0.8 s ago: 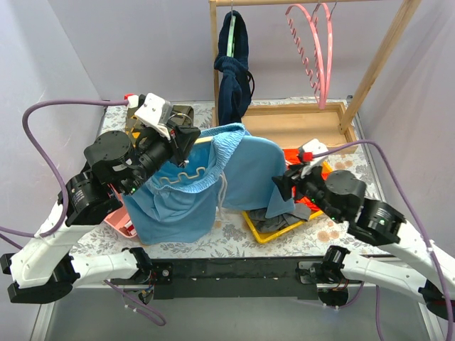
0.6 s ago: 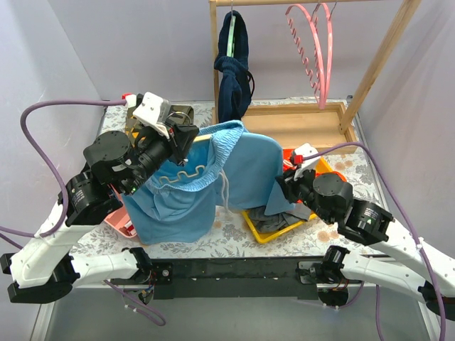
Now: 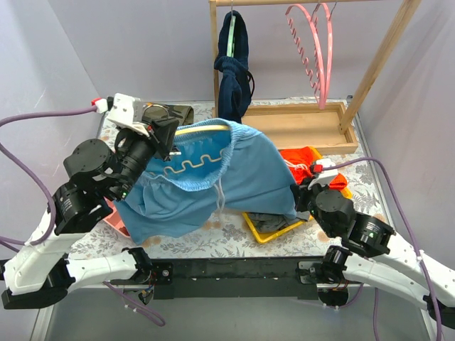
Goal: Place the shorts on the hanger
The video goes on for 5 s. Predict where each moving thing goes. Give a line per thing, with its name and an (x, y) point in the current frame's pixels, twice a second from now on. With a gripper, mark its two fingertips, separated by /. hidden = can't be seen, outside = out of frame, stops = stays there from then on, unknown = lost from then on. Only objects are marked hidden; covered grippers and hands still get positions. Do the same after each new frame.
light blue shorts: (205, 180) (203, 185) (205, 202) (209, 209) (214, 211) (227, 203) (261, 201) (284, 187) (309, 158) (284, 137) (272, 115)
yellow hanger: (185, 144) (186, 148) (211, 179) (221, 188) (230, 189) (246, 182) (272, 178) (306, 152) (324, 112) (284, 80) (278, 51)
robot's left gripper: (174, 117)/(177, 118) (179, 121)/(181, 121) (217, 157)/(219, 159) (226, 166)/(227, 168) (238, 165)/(239, 167) (240, 140)/(257, 166) (208, 113)/(236, 135) (198, 109)/(227, 126) (200, 110)/(229, 126) (206, 118)/(234, 134) (197, 118)/(224, 135)
robot's right gripper: (292, 185)/(292, 185) (284, 187)/(297, 181) (276, 189)/(288, 169) (266, 210)/(271, 189) (262, 209)/(263, 203) (275, 202)/(278, 196) (300, 204)/(303, 199) (344, 181)/(348, 177) (327, 143)/(334, 141) (283, 105)/(290, 104) (282, 87)/(289, 86)

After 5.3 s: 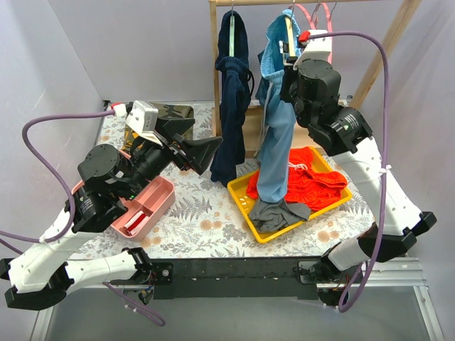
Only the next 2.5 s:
light blue shorts: (277, 104) (267, 98) (264, 97) stops
yellow hanger: (289, 36) (271, 31) (262, 32) (260, 35) stops
robot's left gripper: (195, 119)/(222, 137) (195, 120)/(222, 137) (198, 124)/(225, 141) (203, 143)/(228, 157) (216, 161)/(241, 170) (218, 190)/(242, 193)
robot's right gripper: (285, 76)/(291, 76) (269, 67)/(274, 67) (259, 67)/(265, 67) (255, 72)/(273, 72) (279, 118)/(299, 119) (281, 177)/(299, 177)

